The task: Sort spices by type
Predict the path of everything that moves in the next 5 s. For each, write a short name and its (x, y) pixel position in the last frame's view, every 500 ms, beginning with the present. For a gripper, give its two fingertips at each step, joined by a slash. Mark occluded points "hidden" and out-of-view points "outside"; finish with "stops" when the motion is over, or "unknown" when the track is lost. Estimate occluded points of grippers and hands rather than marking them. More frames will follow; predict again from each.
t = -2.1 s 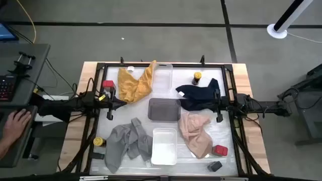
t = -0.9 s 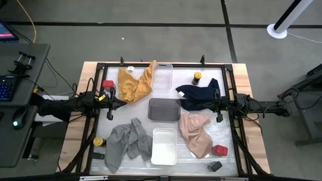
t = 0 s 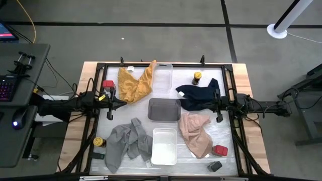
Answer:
robot's right gripper: (202, 105)/(202, 105) (202, 105)/(202, 105) (206, 100)/(206, 100) (202, 78)/(202, 78) (194, 66)/(203, 66) (191, 75)/(201, 73) (193, 77)/(203, 75) (193, 79)/(202, 76) (190, 70)/(196, 68) (163, 71)/(169, 67) (165, 75)/(170, 71)

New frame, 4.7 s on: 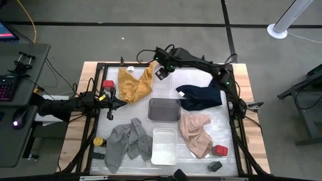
robot's right gripper: (165, 73)/(170, 69) (164, 74)/(169, 70) (162, 70)/(169, 66) (162, 65)/(169, 60) (174, 88)/(180, 80) (207, 123)/(216, 118) (219, 148)/(222, 138) (219, 156)/(221, 145) (218, 155)/(219, 146) (197, 137)/(199, 131) (165, 106)/(171, 104)

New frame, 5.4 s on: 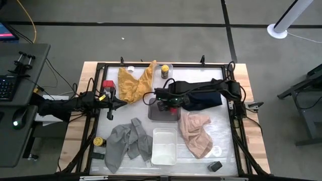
robot's left gripper: (127, 103)/(127, 103) (127, 103)/(127, 103) (127, 103)/(127, 103) (127, 103)/(127, 103) (127, 103)/(127, 103) (126, 101)/(126, 101) (129, 96)/(129, 96) (117, 116)/(117, 116) (106, 133)/(106, 136) (100, 138)/(98, 147) (99, 139)/(97, 148)
robot's right gripper: (169, 109)/(175, 107) (171, 105)/(177, 104) (170, 104)/(178, 103) (170, 100)/(178, 99) (177, 100)/(186, 97) (192, 109)/(200, 106) (201, 114)/(208, 112) (199, 110)/(206, 107) stops

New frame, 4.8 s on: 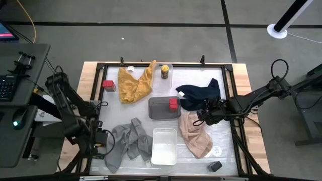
robot's left gripper: (100, 138)/(98, 147) (99, 139)/(97, 148) (101, 135)/(98, 148) (102, 137)/(100, 149) (100, 135)/(97, 147) (99, 132)/(97, 144) (102, 134)/(99, 146) (101, 137)/(99, 143) (117, 119)/(117, 126) (143, 70)/(145, 76) (153, 68)/(155, 73)
robot's right gripper: (199, 109)/(206, 106) (199, 109)/(206, 106) (199, 109)/(206, 106) (199, 110)/(206, 106) (199, 109)/(206, 106) (199, 109)/(206, 105) (199, 109)/(206, 105) (199, 109)/(206, 106) (199, 108)/(206, 104) (196, 102)/(203, 99) (194, 97)/(201, 97)

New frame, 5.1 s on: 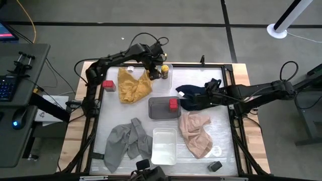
robot's left gripper: (153, 69)/(155, 74) (155, 69)/(157, 75) (156, 64)/(158, 73) (151, 68)/(154, 74) (115, 78)/(121, 84) (107, 80)/(109, 88) (109, 79)/(109, 87) (109, 81)/(111, 88) (107, 82)/(109, 87) (126, 79)/(128, 84) (160, 95)/(156, 100)
robot's right gripper: (194, 97)/(201, 96) (194, 96)/(201, 95) (194, 96)/(201, 95) (194, 96)/(201, 95) (190, 94)/(196, 92) (189, 90)/(195, 88) (189, 90)/(195, 88) (189, 90)/(195, 88) (189, 91)/(195, 88) (189, 91)/(195, 88) (189, 94)/(194, 90)

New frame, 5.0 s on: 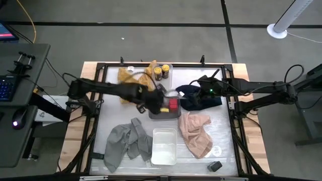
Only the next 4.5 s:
red-lidded spice tin: hidden (159, 102) (162, 102) (164, 104) (165, 105) (165, 107) stops
robot's left gripper: (160, 95)/(156, 100) (163, 101)/(158, 104) (166, 102)/(160, 105) (167, 104)/(161, 108) (167, 104)/(161, 107) (168, 103)/(160, 108) (161, 93)/(156, 102) (154, 93)/(155, 104) (151, 100)/(151, 109) (157, 106)/(157, 106)

